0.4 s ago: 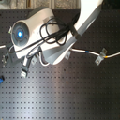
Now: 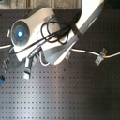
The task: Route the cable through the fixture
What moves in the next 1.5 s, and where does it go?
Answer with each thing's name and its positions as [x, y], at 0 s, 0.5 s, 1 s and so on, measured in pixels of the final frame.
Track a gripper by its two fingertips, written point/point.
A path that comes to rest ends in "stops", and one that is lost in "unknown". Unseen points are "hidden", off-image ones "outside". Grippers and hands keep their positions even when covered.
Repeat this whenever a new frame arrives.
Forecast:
robot's right gripper: [39, 48]/[40, 47] [39, 48]/[39, 47] [36, 46]/[36, 45] [32, 50]/[33, 49]

